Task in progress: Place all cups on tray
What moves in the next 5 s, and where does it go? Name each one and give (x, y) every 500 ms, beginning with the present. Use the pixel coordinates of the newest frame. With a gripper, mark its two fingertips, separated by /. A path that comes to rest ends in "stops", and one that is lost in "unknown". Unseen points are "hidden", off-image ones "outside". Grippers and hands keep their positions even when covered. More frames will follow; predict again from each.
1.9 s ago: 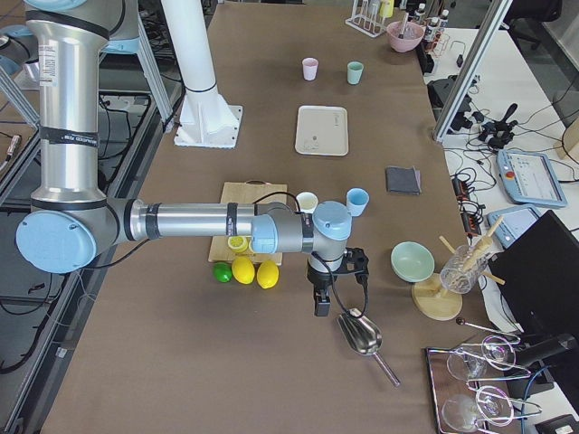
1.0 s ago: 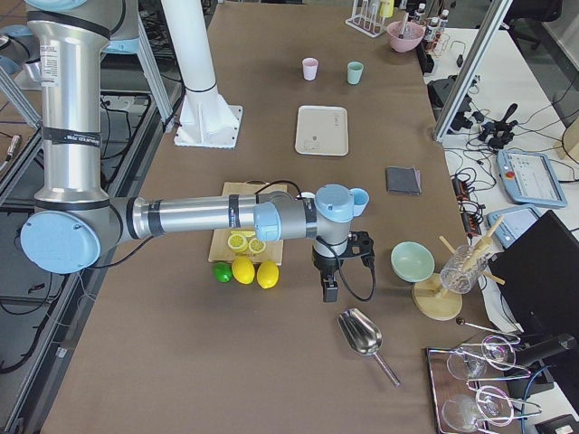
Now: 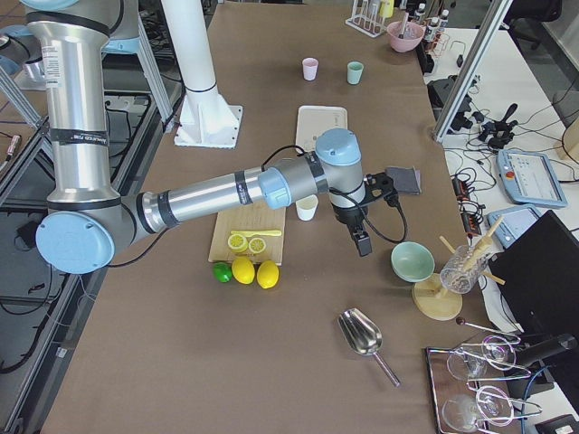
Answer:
green cup: (355, 72) (355, 72) (355, 72) (355, 73) (356, 74) (357, 75) (354, 85) (341, 104) (338, 108) stops
robot's left gripper: outside outside (361, 31)/(359, 38) (356, 53)/(355, 61) (353, 63)/(352, 67) (356, 66)/(356, 67) (353, 76)/(353, 76) (339, 97)/(339, 97) (335, 100)/(335, 101) (345, 76)/(345, 85) (359, 43)/(355, 53)
robot's right gripper: (352, 227)/(364, 253) (354, 223)/(364, 250) (355, 197)/(358, 220) (352, 192)/(354, 214) (351, 192)/(354, 214) (351, 193)/(353, 215) (350, 194)/(352, 216) (350, 195)/(352, 217) (348, 194)/(350, 217) (339, 191)/(340, 214) (315, 195)/(315, 216)

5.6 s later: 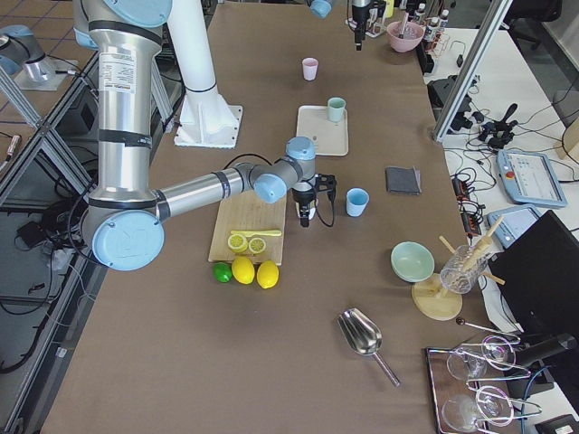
cream cup: (307, 206) (306, 204) (306, 184) (306, 162) (306, 140) stops
robot's left gripper: (361, 38)/(357, 48) (361, 37)/(357, 47) (366, 23)/(361, 34) (360, 19)/(355, 30) (359, 19)/(354, 30) (357, 19)/(352, 30) (342, 17)/(338, 27) (322, 28)/(320, 34) (310, 44)/(309, 51) (307, 53)/(306, 59) (306, 60)/(306, 61)
robot's right gripper: (306, 209)/(306, 226) (306, 211)/(306, 213) (313, 183)/(313, 184) (310, 145)/(309, 146) (304, 139)/(304, 140) (309, 132)/(308, 140) (329, 125)/(326, 142) (352, 137)/(353, 155) (361, 154)/(366, 173) (360, 161)/(365, 181) (360, 165)/(365, 185)

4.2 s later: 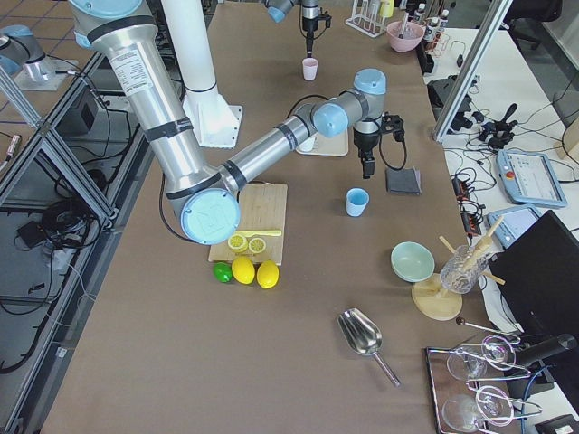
pink cup: (310, 69) (309, 69) (308, 71) (309, 87) (309, 98) (308, 104) stops
blue cup: (357, 202) (357, 202) (357, 202) (357, 202) (357, 202) (357, 202) (357, 202) (357, 202) (357, 192) (356, 177) (348, 161)
robot's left gripper: (308, 48)/(307, 55) (306, 57)/(305, 61) (308, 62)/(308, 62) (312, 76)/(312, 76) (305, 92)/(305, 93) (307, 91)/(307, 93) (321, 60)/(322, 69) (330, 43)/(330, 52) (331, 42)/(331, 52) (331, 41)/(330, 51) (339, 27)/(336, 37)
robot's right gripper: (361, 157)/(366, 177) (360, 162)/(365, 182) (361, 169)/(366, 189) (368, 185)/(374, 206) (370, 189)/(376, 210) (369, 188)/(376, 209) (361, 188)/(366, 208) (354, 203)/(357, 218) (356, 208)/(356, 211) (356, 186)/(356, 187) (342, 150)/(341, 150)

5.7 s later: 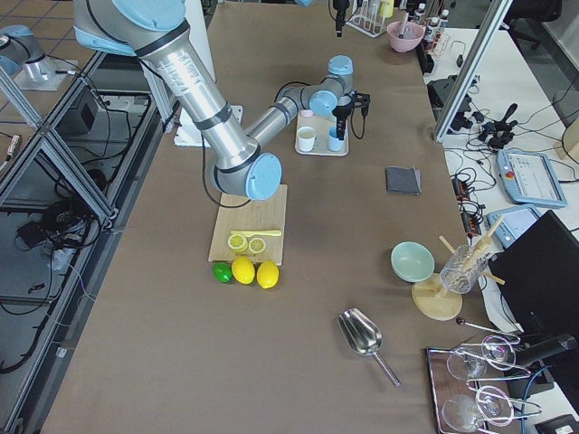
robot's left gripper: (341, 23)/(338, 34) (341, 13)/(339, 23) outside outside outside outside outside outside outside outside outside
robot's right gripper: (342, 129)/(341, 139) (356, 127)/(355, 145) (367, 151)/(371, 170) (369, 188)/(378, 211) (333, 238)/(337, 265) (326, 244)/(329, 272) (326, 245)/(328, 273) (309, 270)/(309, 301) (303, 280)/(300, 313) stops

